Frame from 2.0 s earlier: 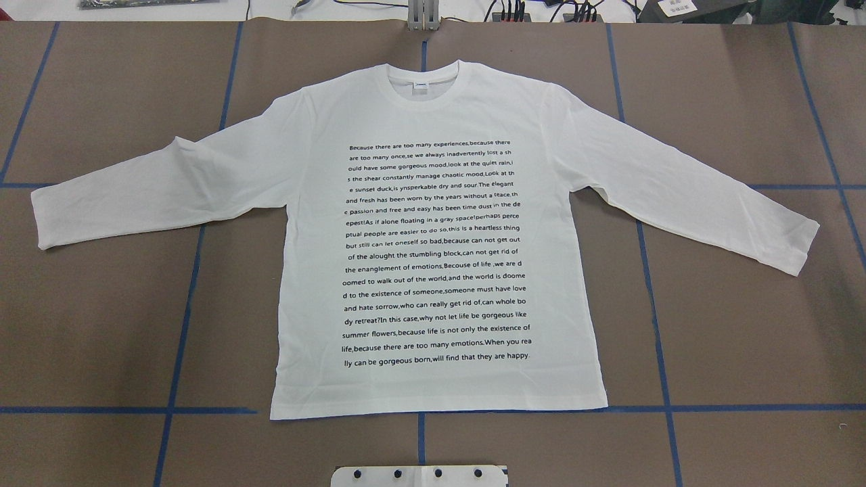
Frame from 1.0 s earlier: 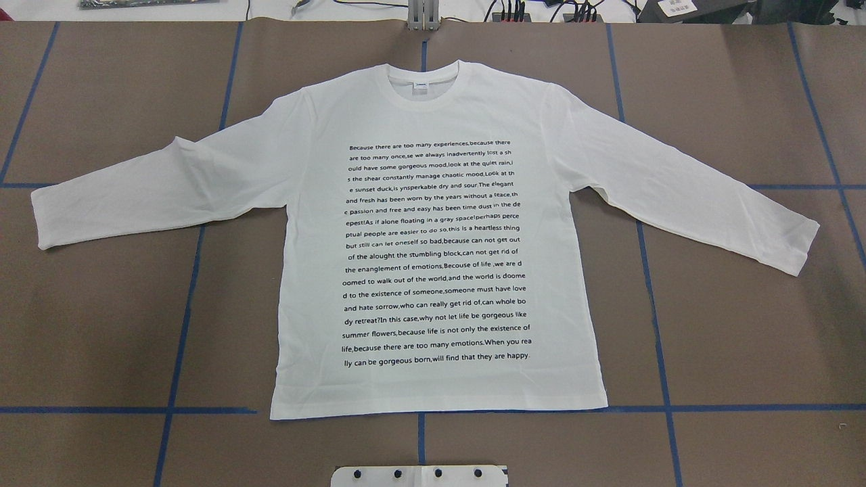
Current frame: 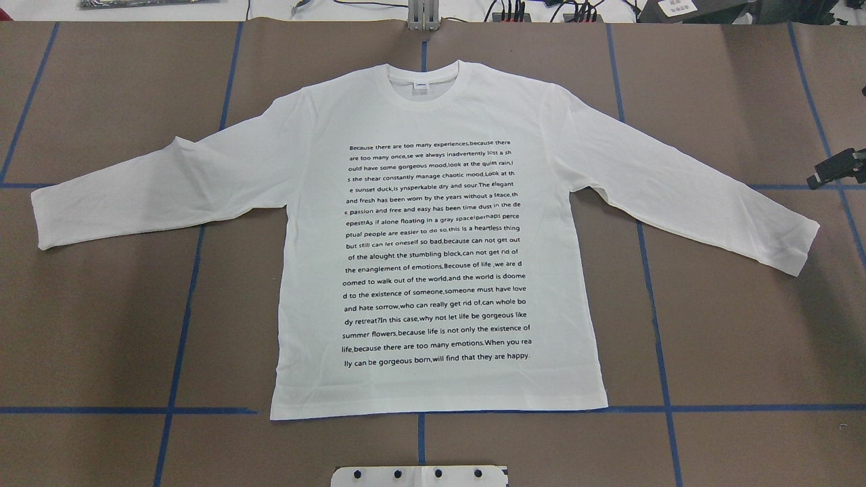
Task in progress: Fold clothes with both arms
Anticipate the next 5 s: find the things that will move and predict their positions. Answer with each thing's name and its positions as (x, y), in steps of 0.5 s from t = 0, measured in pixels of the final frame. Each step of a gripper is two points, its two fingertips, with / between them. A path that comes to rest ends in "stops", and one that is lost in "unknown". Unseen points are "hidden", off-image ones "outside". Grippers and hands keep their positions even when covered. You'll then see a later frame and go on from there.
robot's right gripper: (811, 186)/(855, 180) (770, 213)/(811, 208) (771, 225)/(812, 221) (782, 233)/(824, 229) (785, 234)/(827, 230) (788, 235)/(823, 232) (791, 235)/(813, 233) (802, 228)/(803, 228) (803, 214)/(803, 214) (763, 177)/(764, 177) (695, 120)/(696, 120)

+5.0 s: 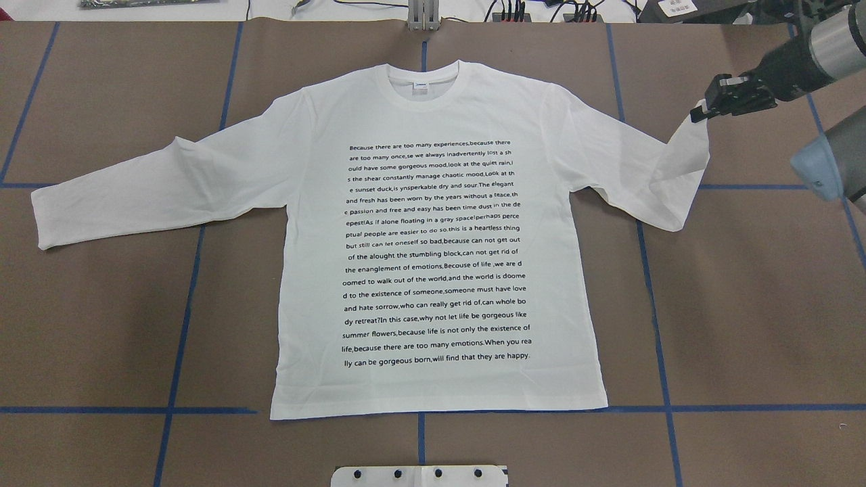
white long-sleeved shirt with black text: (422, 233) (415, 234) (408, 236) stops
robot's left gripper: outside outside outside outside outside outside outside outside outside outside outside/(10, 162)
robot's right gripper: (690, 118)/(690, 118) (593, 83)/(594, 83) (489, 84)/(490, 84) (420, 120)/(421, 120) (384, 148)/(385, 148) (355, 157)/(356, 157) (337, 178)/(338, 178) (317, 172)/(319, 172) (292, 183)/(323, 177) (293, 178)/(345, 173) (413, 155)/(464, 149)

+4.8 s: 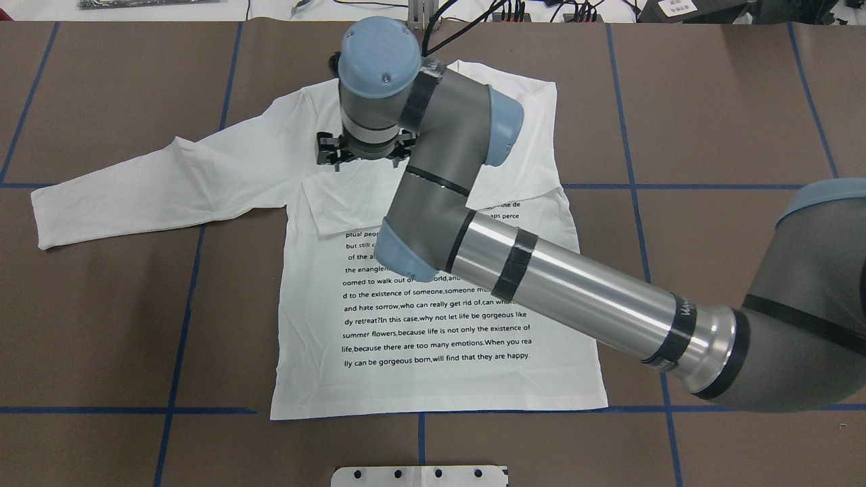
robot's left gripper: outside outside/(34, 179) outside/(45, 189) (6, 200)/(57, 198) (8, 207)/(56, 204) (13, 214)/(57, 211) (16, 216)/(52, 214) (18, 217)/(49, 215) (24, 216)/(45, 215) (38, 214)/(38, 214) (53, 204)/(54, 204)
robot's right gripper: (338, 167)/(391, 163) (497, 145)/(547, 136) (615, 135)/(664, 124) (639, 137)/(688, 126) (639, 137)/(688, 126) (638, 138)/(687, 127) (637, 136)/(687, 125) (637, 137)/(687, 125) (638, 137)/(687, 126) (639, 138)/(688, 127) (646, 142)/(696, 131)

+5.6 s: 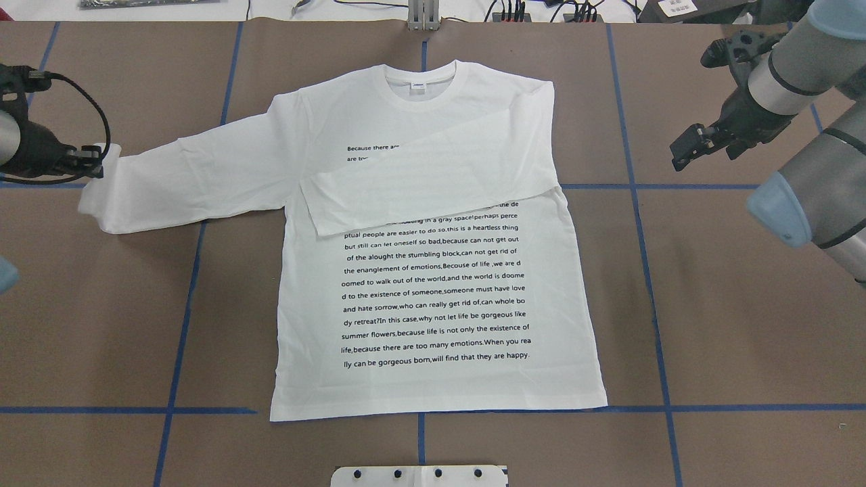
white long-sleeved shirt with black text: (407, 238) (417, 241) (427, 243) (434, 245) stops
robot's left gripper: (105, 166)/(106, 166) (211, 117)/(211, 117) (336, 83)/(336, 82) (430, 95)/(431, 95) (460, 115)/(461, 114) (509, 156)/(510, 155) (521, 198)/(522, 198) (509, 213)/(510, 213) (514, 230)/(516, 229) (510, 257)/(547, 242) (450, 254)/(496, 234)
robot's right gripper: (680, 169)/(730, 158) (739, 201)/(789, 188) (769, 216)/(818, 204) (774, 218)/(825, 207) (775, 217)/(826, 206) (774, 215)/(824, 204) (771, 217)/(821, 207) (769, 216)/(818, 205) (758, 206)/(806, 195) (754, 204)/(802, 194) (740, 202)/(788, 194)

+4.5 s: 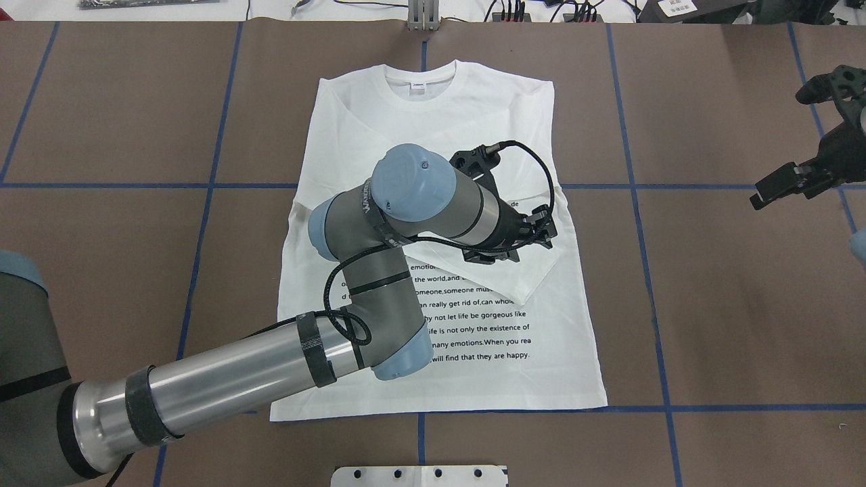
robot's left gripper: (511, 257)/(547, 242) (454, 254)/(500, 234) (356, 262)/(407, 246) (271, 277)/(324, 265) (216, 294)/(270, 284) (197, 303)/(252, 293) (197, 305)/(252, 295) stops
robot's right gripper: (754, 204)/(802, 194) (742, 202)/(790, 194) (684, 227)/(731, 222) (622, 281)/(672, 277) (584, 344)/(636, 340) (574, 383)/(626, 379) (578, 385)/(630, 381) (580, 387)/(620, 384) (584, 387)/(615, 385) stops

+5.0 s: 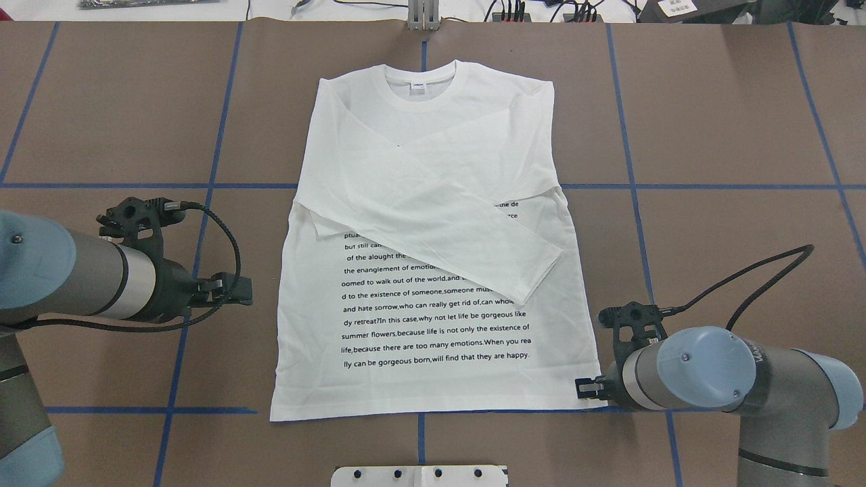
robot's left gripper: (193, 308)/(249, 298) (193, 308)/(249, 298) (194, 308)/(250, 299) (195, 310)/(250, 300) (206, 336)/(262, 326) (234, 414)/(290, 399) (240, 423)/(293, 409) (246, 418)/(292, 406) (257, 415)/(299, 404) (262, 413)/(296, 405) (270, 411)/(290, 406)
robot's right gripper: (586, 392)/(615, 389) (584, 398)/(613, 396) (585, 402)/(607, 401) (588, 401)/(598, 401) (591, 391)/(592, 391) (590, 385)/(591, 385) (586, 382)/(587, 382) (581, 378)/(583, 378) (584, 370)/(586, 370) stops

